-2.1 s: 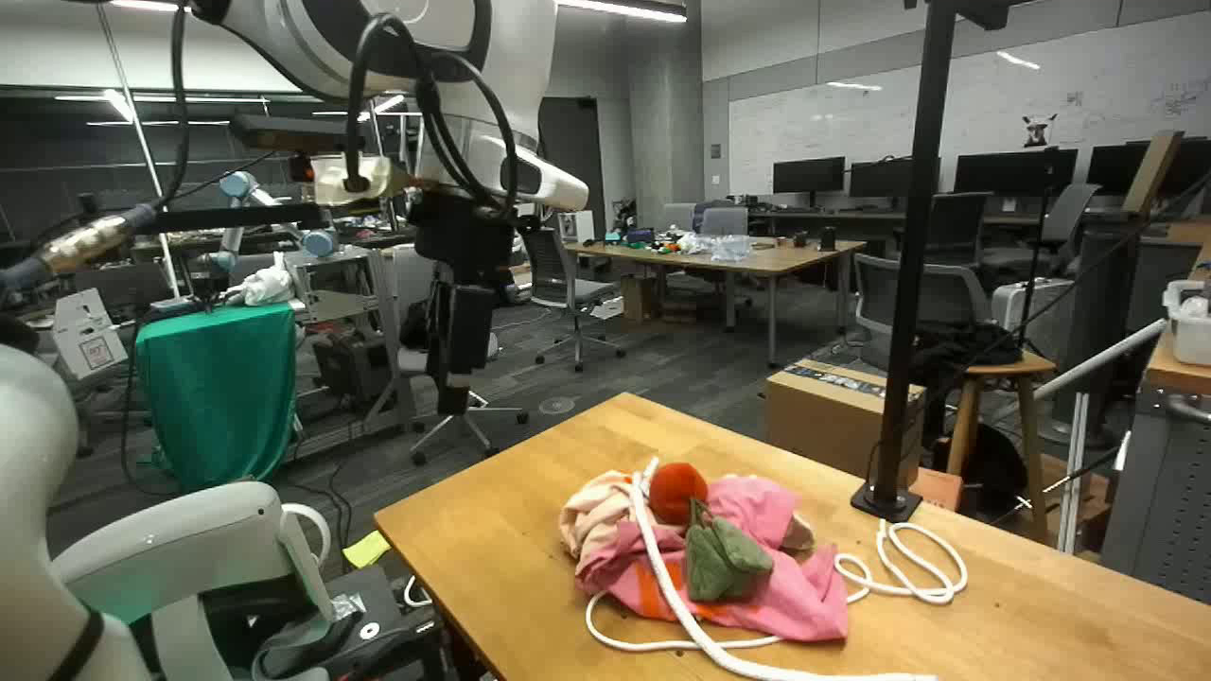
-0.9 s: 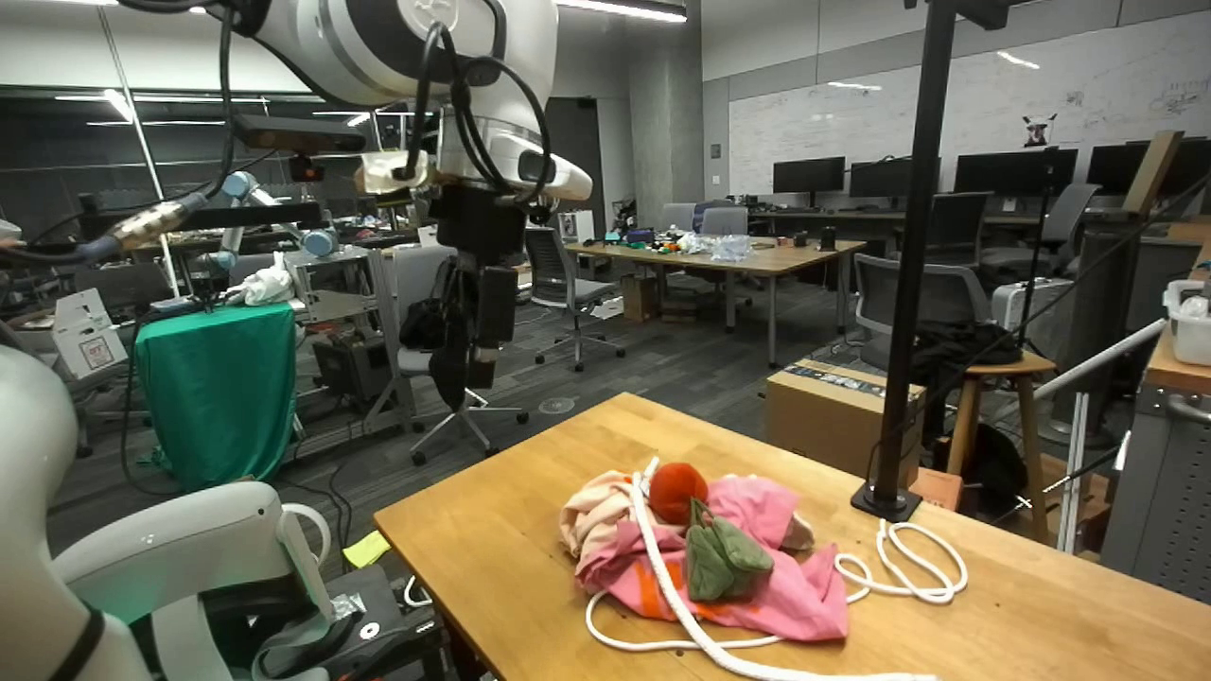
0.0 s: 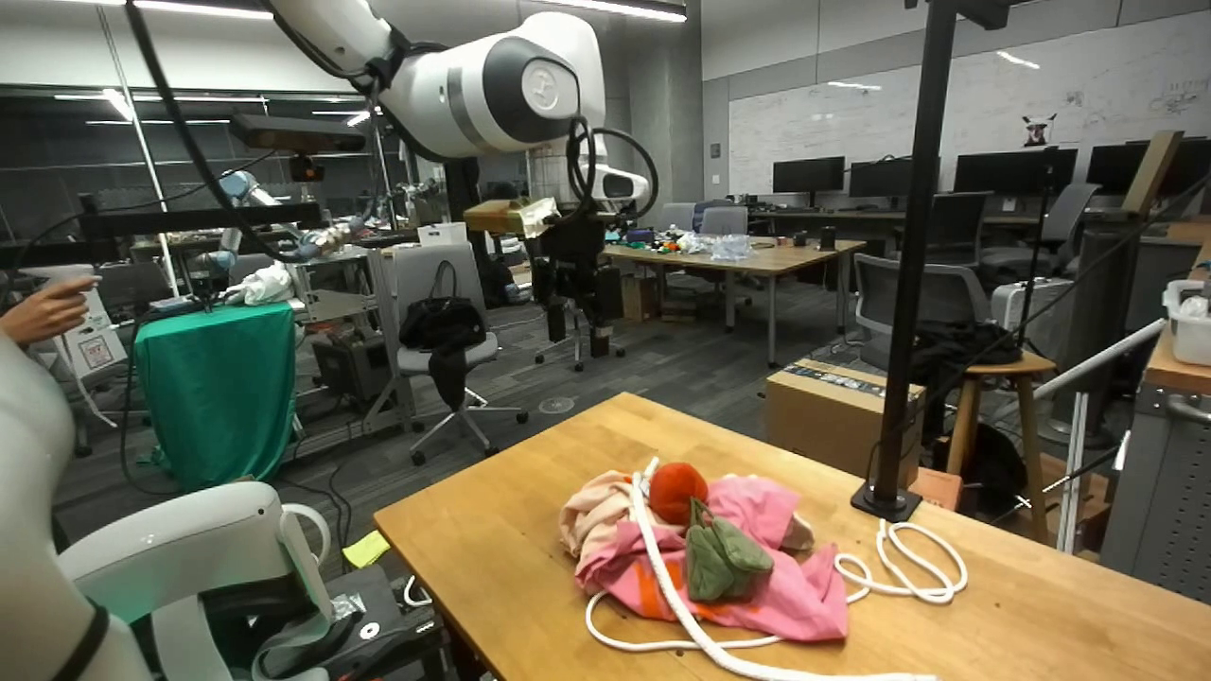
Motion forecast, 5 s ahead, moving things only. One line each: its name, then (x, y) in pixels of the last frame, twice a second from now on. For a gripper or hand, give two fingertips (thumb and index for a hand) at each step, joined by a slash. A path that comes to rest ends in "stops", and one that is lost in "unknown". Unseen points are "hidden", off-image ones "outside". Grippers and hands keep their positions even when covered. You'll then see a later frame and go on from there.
red plush radish with green leaves: (708, 533) (708, 533) (708, 533) (708, 533) (708, 533) (708, 536) (697, 533) (690, 515) (704, 464) (722, 403) (758, 392)
human hand (holding controller) on the left: (79, 278)/(100, 282) (122, 294)/(145, 296) (121, 345)/(144, 345) (99, 390)/(124, 393) (95, 410)/(117, 413) (92, 418)/(115, 421) (88, 402)/(107, 407) (85, 386)/(100, 392) outside outside outside
human hand (empty) on the right: outside (102, 437)/(104, 452) (148, 447)/(148, 463) (148, 454)/(148, 468) (146, 455)/(146, 470) (146, 456)/(146, 471) (147, 458)/(147, 473) (149, 460)/(149, 476) (154, 463)/(153, 479) (159, 469)/(158, 485) (155, 484)/(153, 499)
gripper: (602, 355)/(561, 341) (610, 373)/(573, 357) (647, 382)/(612, 367) (686, 442)/(655, 420) (704, 482)/(676, 456) (697, 505)/(671, 476) (689, 507)/(676, 492) (686, 497)/(682, 493) (711, 435)/(707, 431) (727, 368)/(723, 365) (757, 358)/(753, 356)

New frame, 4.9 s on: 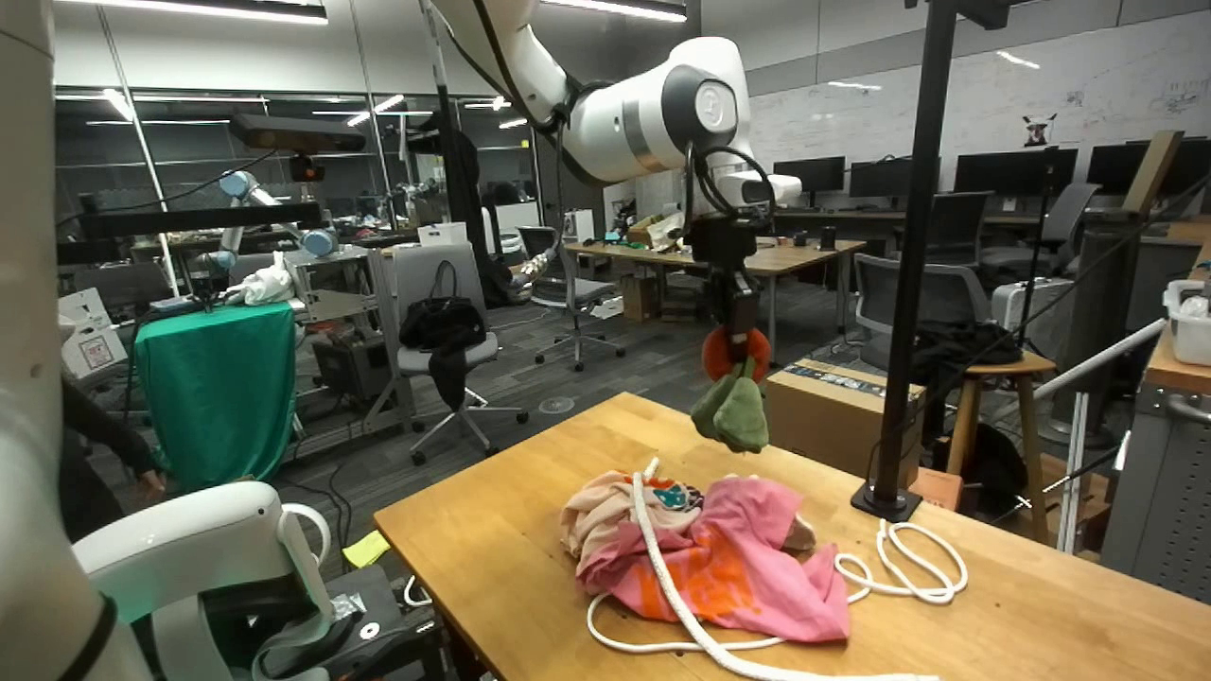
red plush radish with green leaves: (732, 390) (829, 398) (925, 407) (982, 428) (1039, 449) (1071, 558) (1027, 622) stops
human hand (empty) on the right: (163, 479)/(161, 494) (132, 498)/(131, 513) (102, 516)/(100, 532) (108, 515)/(106, 529) (114, 514)/(112, 527) (118, 513)/(116, 526) (125, 507)/(123, 521) (141, 492)/(140, 507) (151, 478)/(149, 493) (144, 478)/(141, 493) (134, 483)/(130, 498)
gripper: (741, 360)/(737, 358) (826, 357)/(818, 355) (923, 372)/(913, 370) (1006, 395)/(993, 392) (1062, 412)/(1049, 408) (1115, 416)/(1059, 399) (1100, 411)/(1021, 389) (917, 403)/(861, 387) (787, 419)/(743, 402) (712, 468)/(675, 442) (719, 503)/(684, 467)

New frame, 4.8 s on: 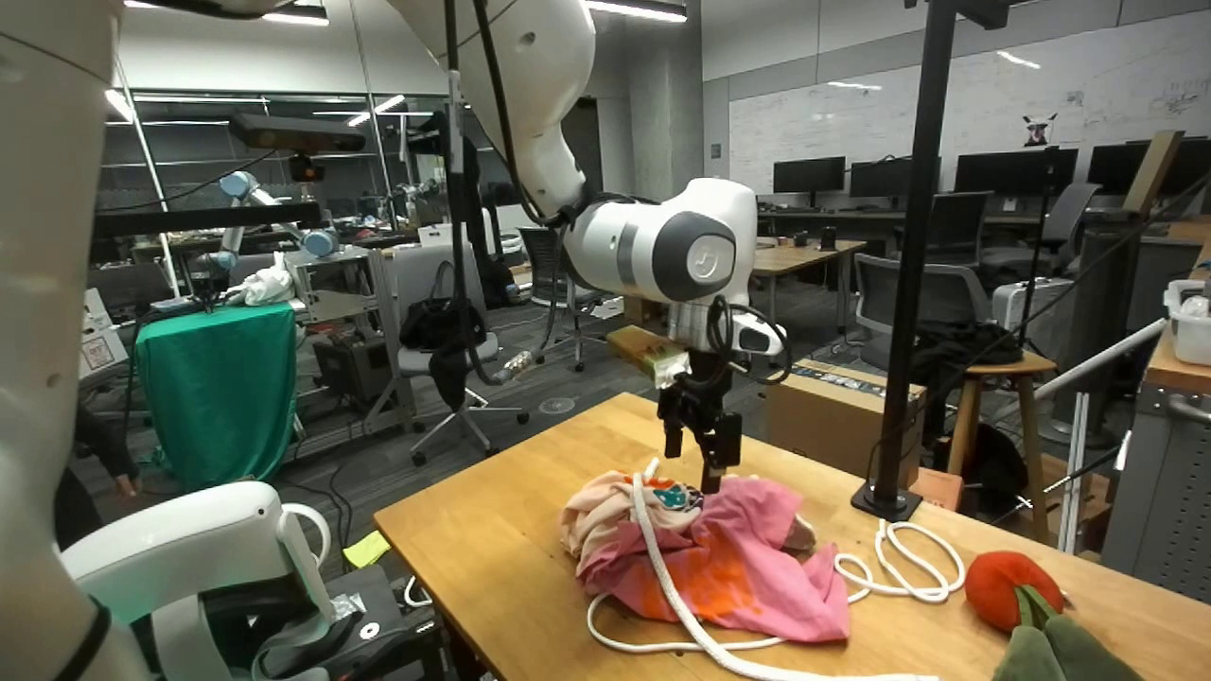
pink cloth with orange print: (723, 566) (723, 566) (723, 566) (723, 566) (723, 566) (723, 565) (727, 556) (744, 526) (787, 472) (833, 424) (899, 480)
gripper: (710, 492)/(674, 459) (724, 515)/(689, 475) (700, 522)/(663, 484) (704, 528)/(662, 496) (728, 534)/(690, 504) (717, 534)/(703, 522) (715, 524)/(712, 522) (751, 462)/(748, 461) (784, 386)/(781, 385) (824, 349)/(821, 348) (884, 383)/(881, 382)

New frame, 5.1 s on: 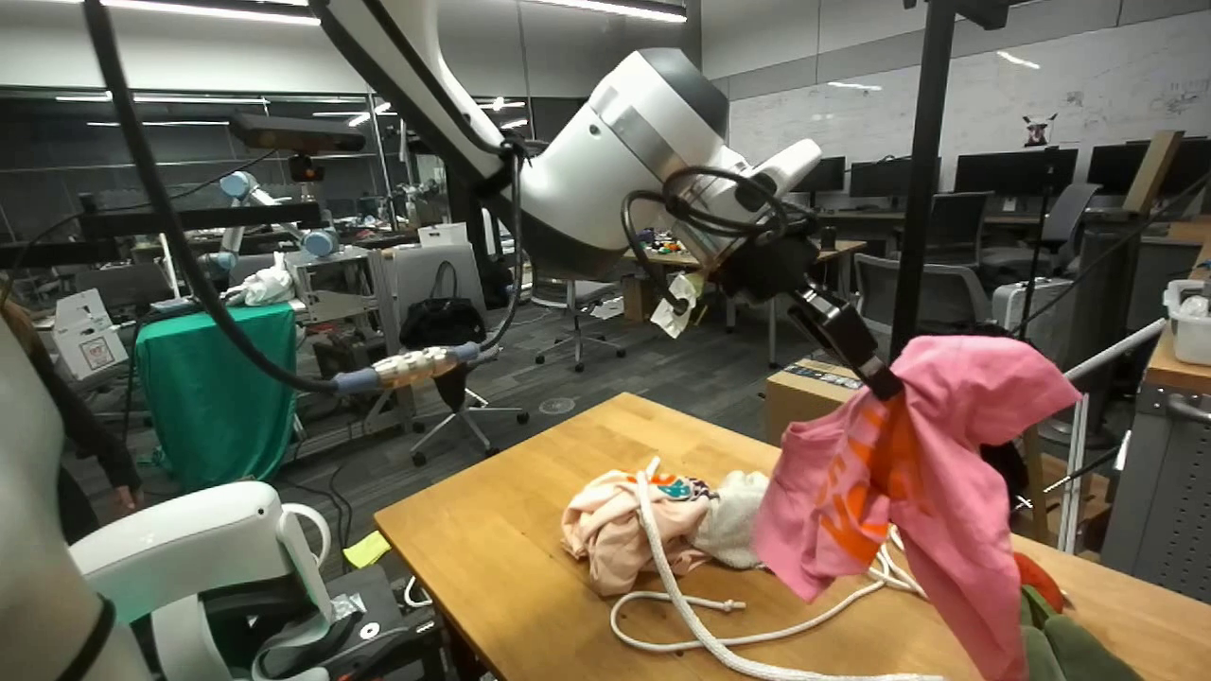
pink cloth with orange print: (908, 488) (1016, 557) (1069, 647) hidden hidden hidden hidden hidden hidden hidden hidden
human hand (holding controller) on the left: outside outside outside outside outside outside outside (117, 361)/(143, 359) (121, 389)/(145, 387) (116, 397)/(142, 398) (113, 386)/(138, 388)
gripper: (896, 390)/(893, 389) (1002, 458)/(1000, 455) (1150, 544)/(1149, 538) (1128, 584)/(1135, 545) (879, 506)/(881, 479) (718, 498)/(710, 478) (624, 494)/(603, 476) (590, 492)/(561, 475) (611, 490)/(579, 470) (619, 527)/(589, 501) (603, 536)/(584, 519)

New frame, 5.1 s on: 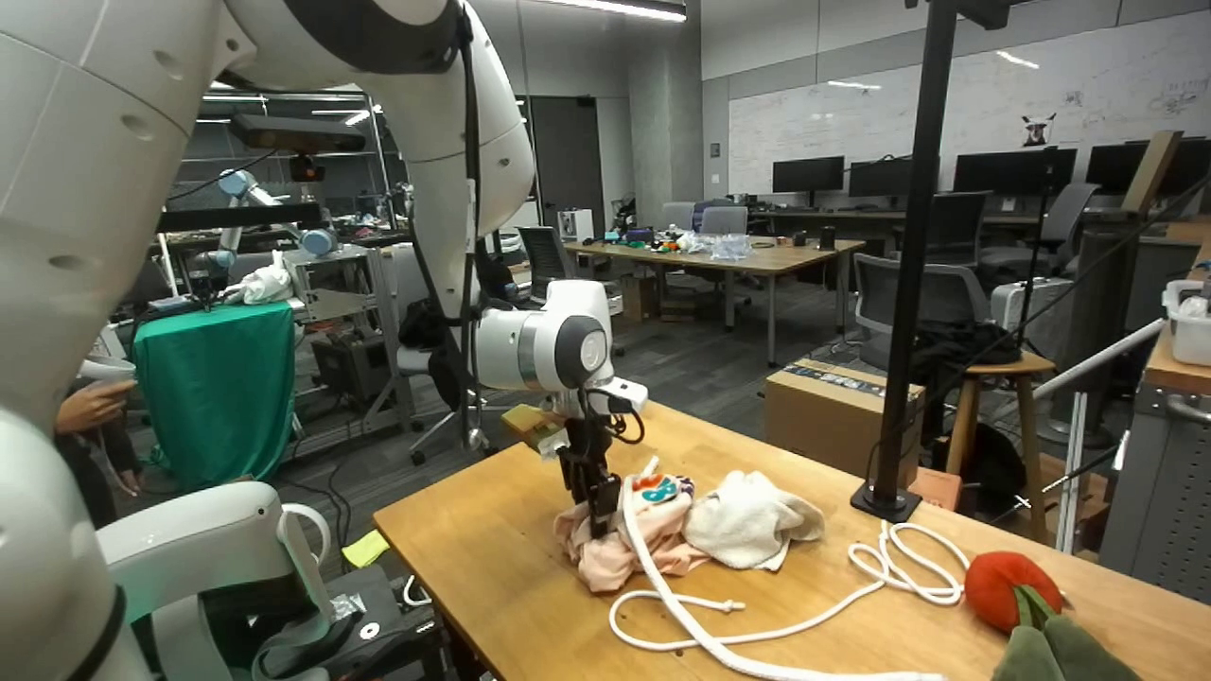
peach cloth with colourful print: (626, 530) (618, 512) (604, 482) (573, 431) (534, 395) (506, 392) (500, 394) (507, 390) (518, 386) (536, 380) (558, 384)
thick white rope: (713, 624) (711, 614) (704, 594) (683, 565) (665, 564) (657, 585) stops
human hand (holding controller) on the left: (112, 382)/(136, 384) outside outside outside (13, 235)/(34, 240) (60, 244)/(85, 246) (130, 253)/(159, 255) (172, 253)/(202, 257) (204, 256)/(233, 260) (223, 261)/(247, 263) (235, 267)/(257, 267)
human hand (empty) on the right: (138, 481)/(136, 496) (139, 483)/(136, 498) (140, 486)/(136, 501) (136, 489)/(132, 504) (136, 490)/(132, 505) (139, 487)/(135, 502) (146, 478)/(143, 493) (157, 468)/(154, 483) stops
gripper: (599, 533)/(584, 521) (590, 511)/(585, 507) (586, 447)/(581, 444) (570, 383)/(564, 379) (525, 344)/(519, 340) (508, 338)/(501, 335) (498, 347)/(491, 344) (507, 344)/(500, 343) (515, 347)/(508, 346) (533, 344)/(526, 343) (557, 337)/(551, 336)

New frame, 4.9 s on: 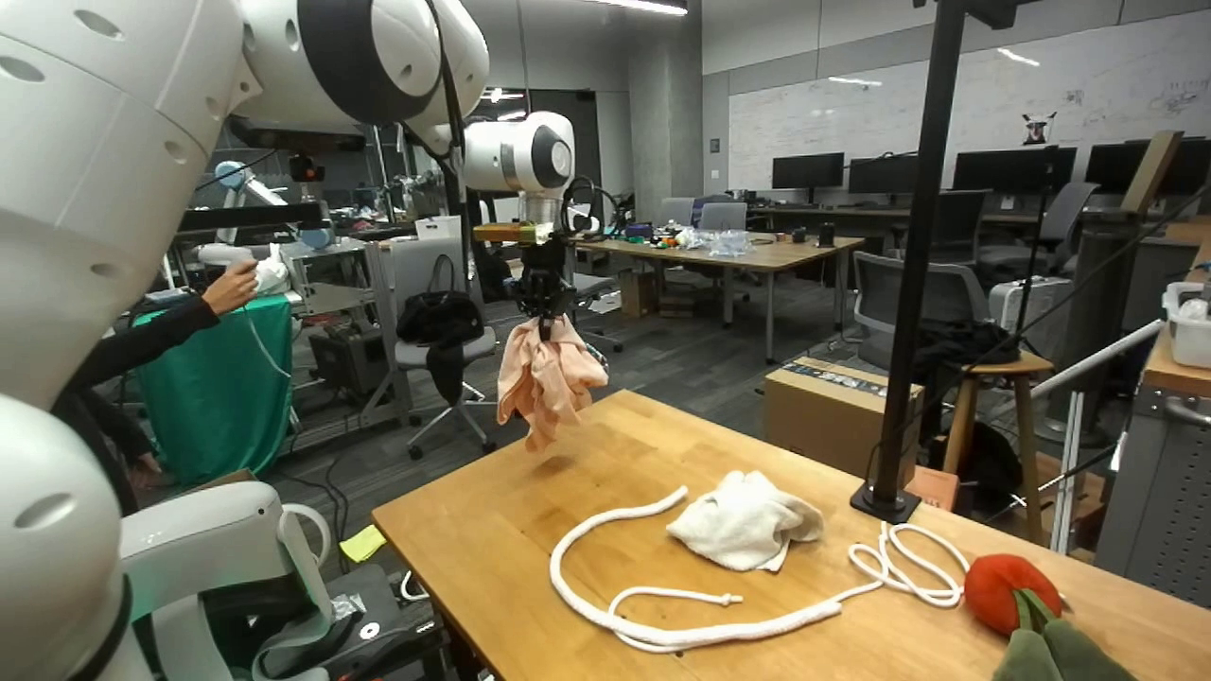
peach cloth with colourful print: (549, 376) (583, 404) (604, 420) stops
human hand (holding controller) on the left: (237, 265)/(257, 265) (232, 273)/(256, 272) (208, 293)/(234, 292) (149, 336)/(174, 336) (89, 392)/(112, 392) (90, 439)/(116, 440) (87, 449)/(112, 451) (86, 443)/(112, 446) (91, 445)/(118, 449) stops
gripper: (547, 339)/(540, 338) (586, 339)/(577, 338) (614, 344)/(588, 342) (661, 356)/(632, 353) (707, 397)/(679, 386) (695, 462)/(672, 436) (698, 505)/(678, 470) (720, 518)/(701, 482) (737, 524)/(719, 492) (738, 532)/(723, 507) (733, 532)/(729, 524)

